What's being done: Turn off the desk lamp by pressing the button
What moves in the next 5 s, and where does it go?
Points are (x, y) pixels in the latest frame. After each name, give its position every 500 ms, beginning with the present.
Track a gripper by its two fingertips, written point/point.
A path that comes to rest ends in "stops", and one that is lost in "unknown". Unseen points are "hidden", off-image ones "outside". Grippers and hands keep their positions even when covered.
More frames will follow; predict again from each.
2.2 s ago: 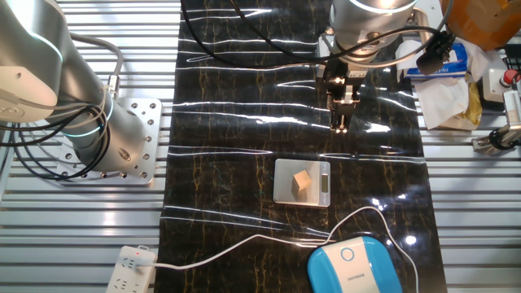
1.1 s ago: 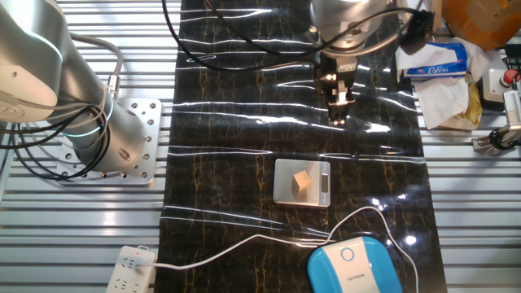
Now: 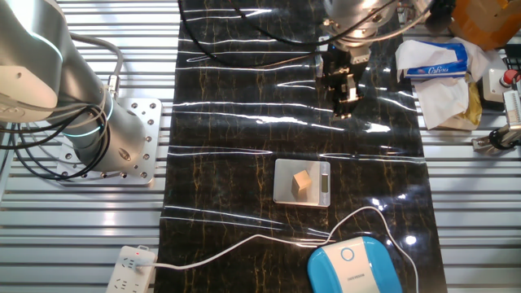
gripper: (331, 100)/(337, 115) (328, 99)/(336, 115) (327, 97)/(338, 120) (338, 133)/(346, 150) (354, 184)/(365, 204) (351, 222)/(366, 252) (351, 221)/(363, 251) (350, 222)/(361, 250) (349, 221)/(358, 249) (346, 221)/(353, 249) (346, 221)/(352, 248)

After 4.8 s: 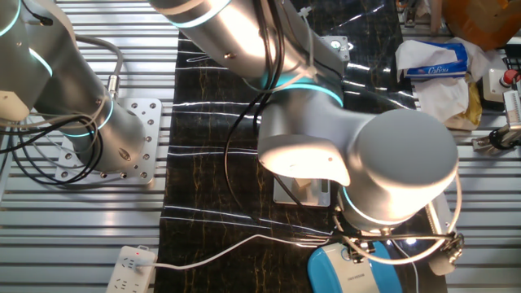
gripper: (345, 220)/(352, 248) (345, 221)/(352, 250) (344, 217)/(353, 253) (343, 217)/(353, 253) (344, 214)/(353, 250) (342, 213)/(351, 249) (342, 213)/(351, 249) (347, 216)/(357, 252) stops

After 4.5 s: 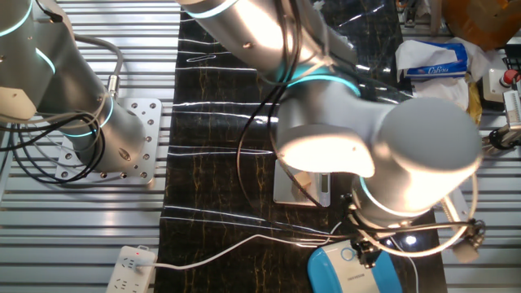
gripper: (347, 218)/(360, 254) (348, 217)/(360, 254) (346, 215)/(356, 252) (343, 214)/(353, 250) (342, 216)/(352, 251) (343, 208)/(354, 245) (344, 214)/(352, 242) (345, 215)/(353, 246) (344, 216)/(353, 252) stops

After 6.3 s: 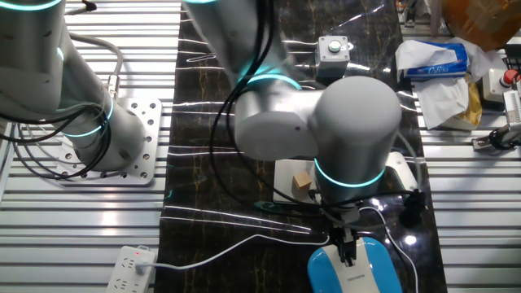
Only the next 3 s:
gripper: (331, 219)/(343, 252) (332, 219)/(344, 252) (332, 219)/(344, 252) (335, 220)/(346, 252) (339, 213)/(343, 229) (341, 218)/(344, 227) (343, 219)/(345, 228)

